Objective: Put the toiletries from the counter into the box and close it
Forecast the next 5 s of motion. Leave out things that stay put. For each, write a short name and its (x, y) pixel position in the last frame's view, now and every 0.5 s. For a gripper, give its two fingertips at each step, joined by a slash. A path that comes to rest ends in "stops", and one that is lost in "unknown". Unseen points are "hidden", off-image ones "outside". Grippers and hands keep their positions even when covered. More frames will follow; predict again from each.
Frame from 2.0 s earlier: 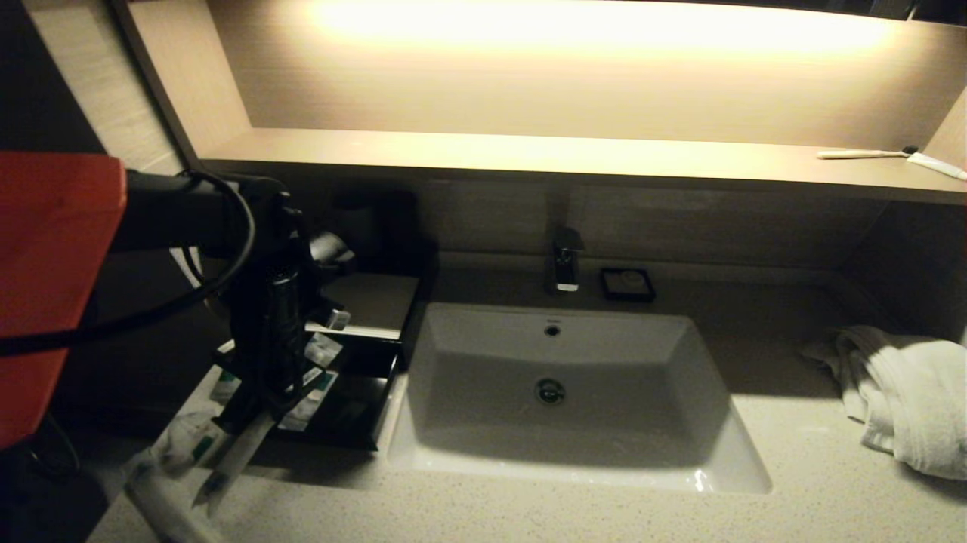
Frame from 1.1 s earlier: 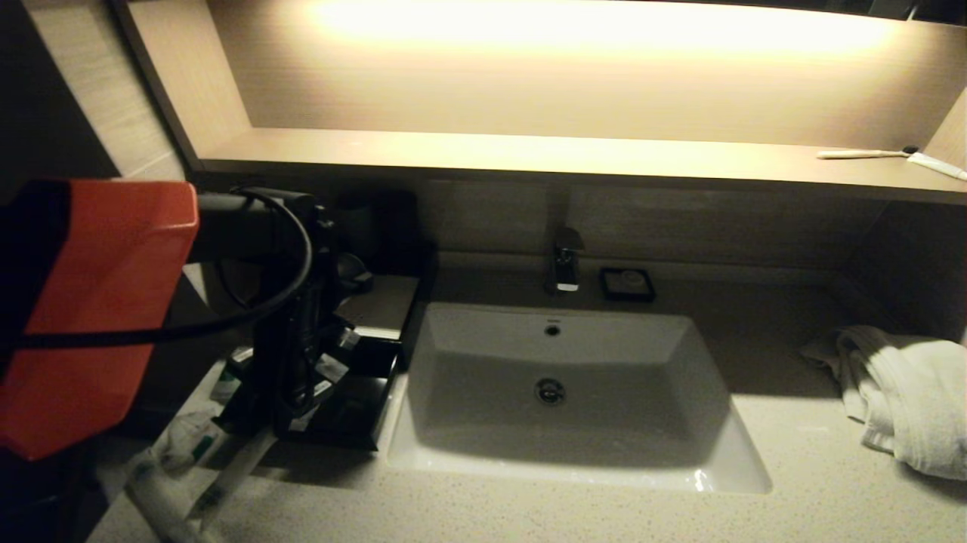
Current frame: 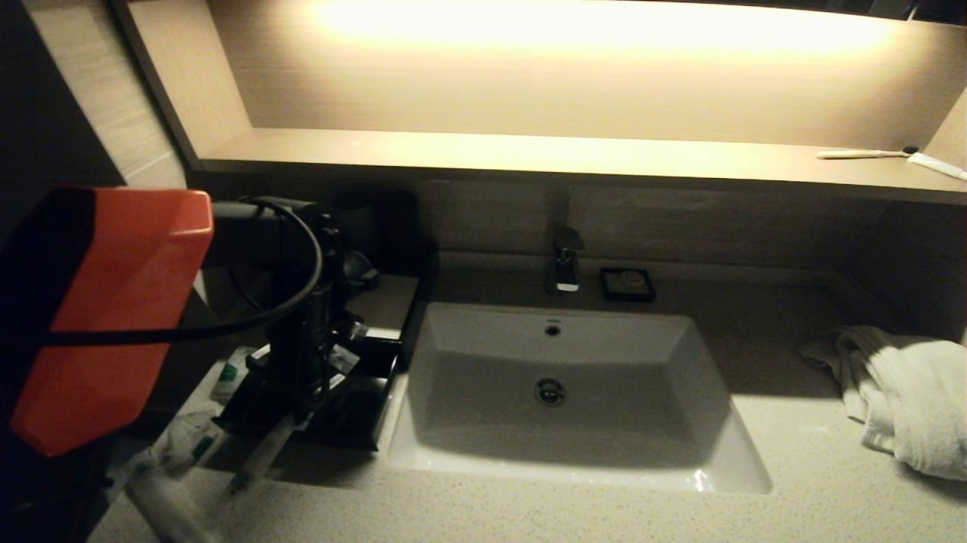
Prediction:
long wrapped toiletry packet: (281, 431) (284, 428) (288, 425) (291, 422) (292, 422) (292, 422) (292, 422) (292, 422) (292, 422) (295, 420) (303, 417)
robot's left gripper: (293, 416)/(296, 418) (298, 410)/(301, 412) (290, 396)/(319, 415) (283, 365)/(334, 393) (238, 333)/(293, 353) (177, 406)/(179, 406) (171, 482)/(174, 483) (201, 473)/(203, 473) (214, 475)/(216, 476) (224, 472)/(226, 472) (237, 457)/(239, 457)

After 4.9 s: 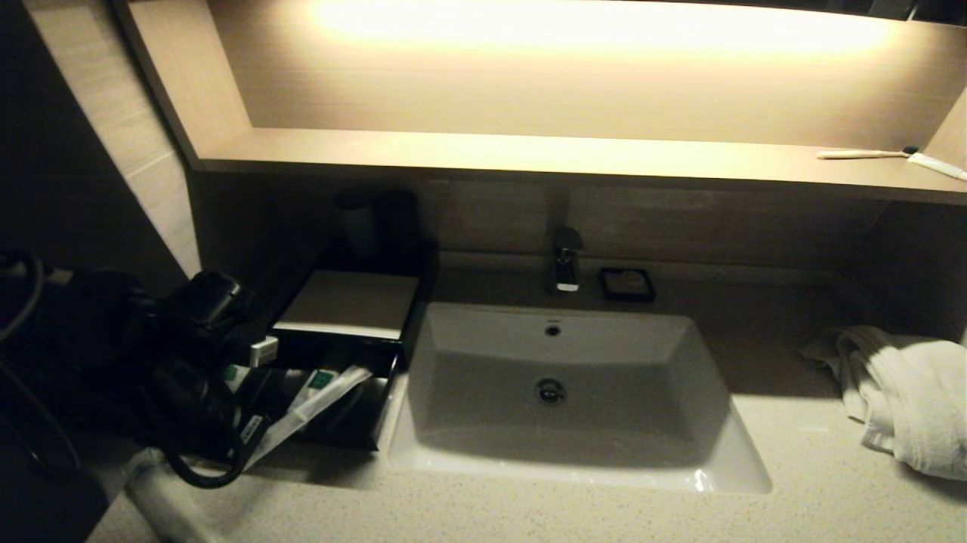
long wrapped toiletry packet: (302, 418) (309, 413) (314, 410) (320, 409) (326, 402) (331, 397) stops
robot's left gripper: (236, 459)/(238, 460) (247, 441)/(249, 442) (258, 442)/(260, 442) (269, 438)/(271, 439) (284, 427)/(286, 427) (300, 413)/(302, 413) (307, 401)/(309, 401) (286, 375)/(288, 376) (191, 377)/(194, 377) (98, 450)/(101, 449) (96, 490)/(99, 489)

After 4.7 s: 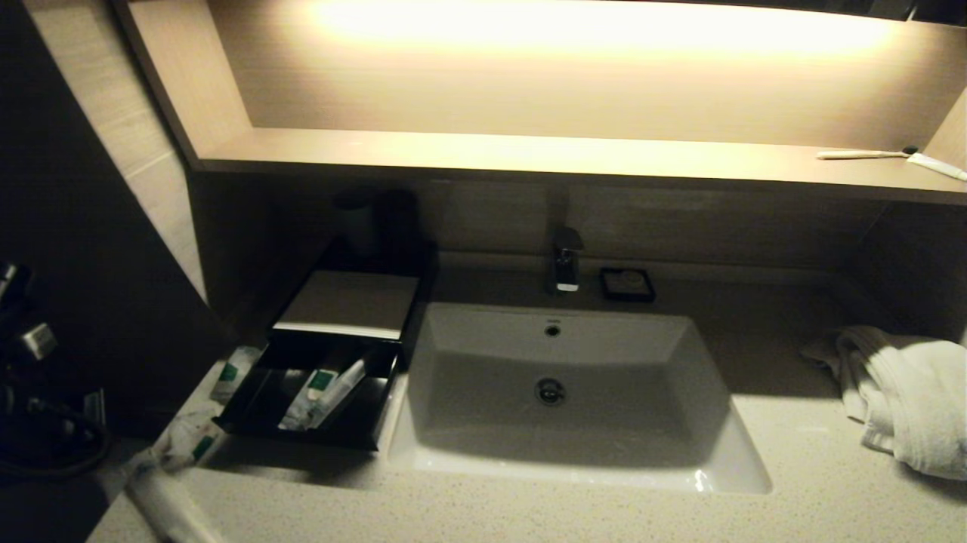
robot's left gripper: (89, 467)/(92, 466) (101, 494)/(104, 493) (127, 504)/(129, 503) (154, 531)/(157, 530) outside outside outside outside/(241, 522) outside/(240, 509) stops

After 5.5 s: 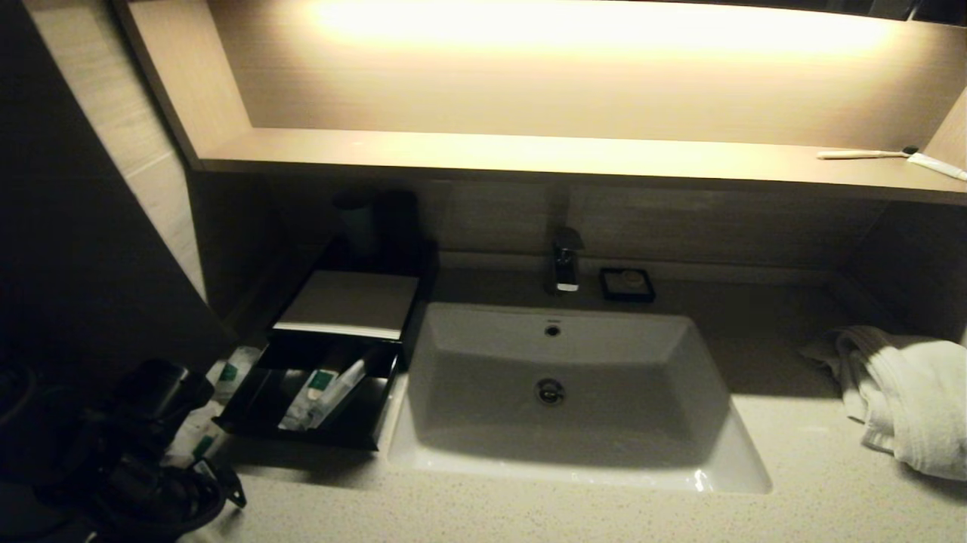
wrapped toothbrush packet: (169, 508) (180, 504) (180, 492) (159, 470) (164, 446) (205, 420) (221, 423) (236, 426) (256, 418) (278, 404) (289, 398)
robot's left gripper: outside/(238, 507) outside/(207, 528) (192, 536)/(195, 533) (168, 523)/(172, 520) (145, 475)/(149, 473) (178, 460)/(181, 461) (204, 434)/(207, 435) (193, 454)/(196, 456) (229, 439)/(231, 440) (259, 420)/(261, 421) (278, 399)/(280, 400)

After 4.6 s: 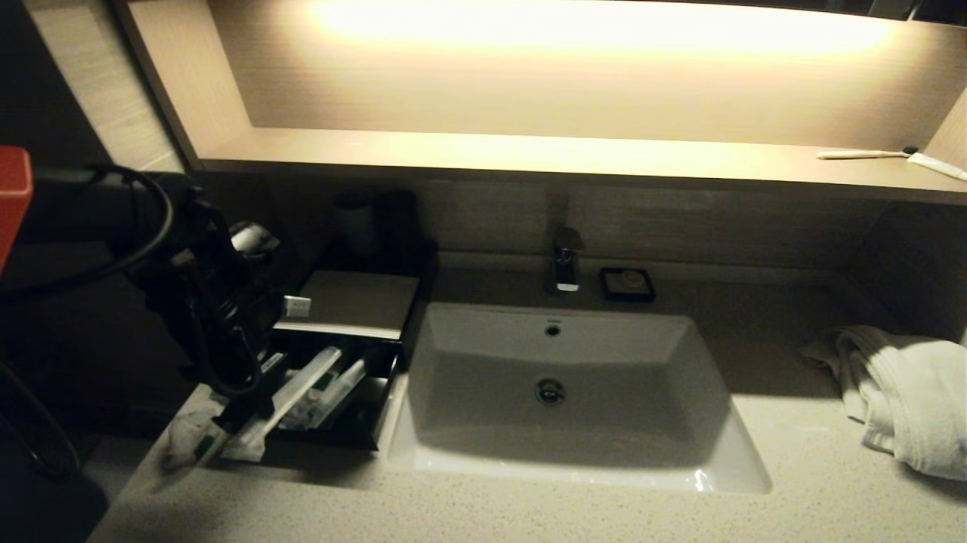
wrapped toothbrush packet: (283, 401) (290, 397) (298, 393) stops
robot's left gripper: (263, 415)/(265, 416) (281, 398)/(283, 398) (291, 394)/(293, 395) (304, 380)/(306, 380) (300, 377)/(305, 378) (280, 368)/(319, 377) (238, 356)/(297, 363) (181, 389)/(184, 388) (160, 443)/(163, 442) (169, 445)/(172, 444) (146, 435)/(148, 435)

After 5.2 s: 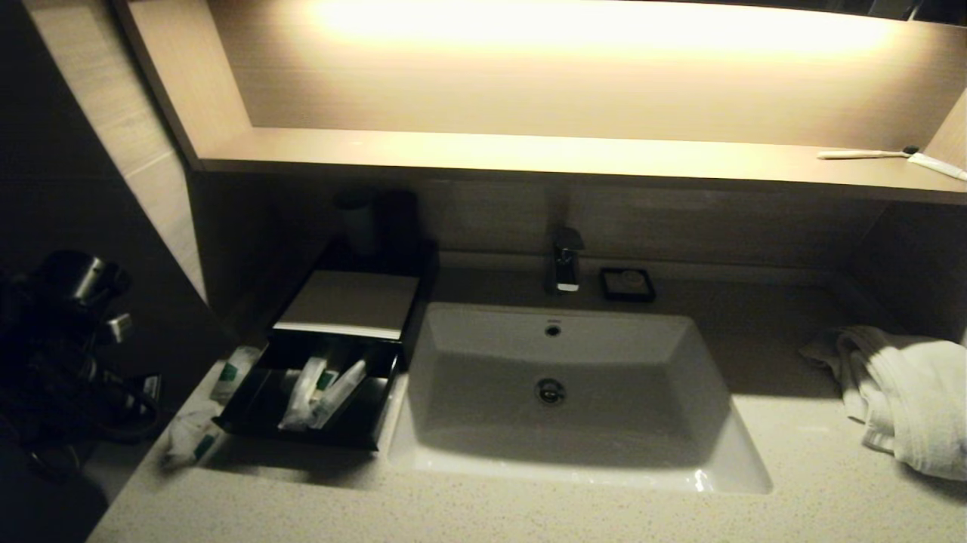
small white and green sachet: (192, 434) (192, 434) (192, 434) (192, 434) (191, 436) (189, 437) (180, 441) (173, 433) (199, 408) (242, 378) (263, 376)
robot's left gripper: (134, 441)/(137, 440) (116, 451)/(172, 437) (110, 454)/(191, 433) (128, 452)/(212, 427) (136, 450)/(220, 424) (141, 451)/(225, 425) (161, 442)/(206, 428) (176, 427)/(179, 426) (186, 378)/(188, 378) (244, 359)/(246, 358) (281, 358)/(282, 358)

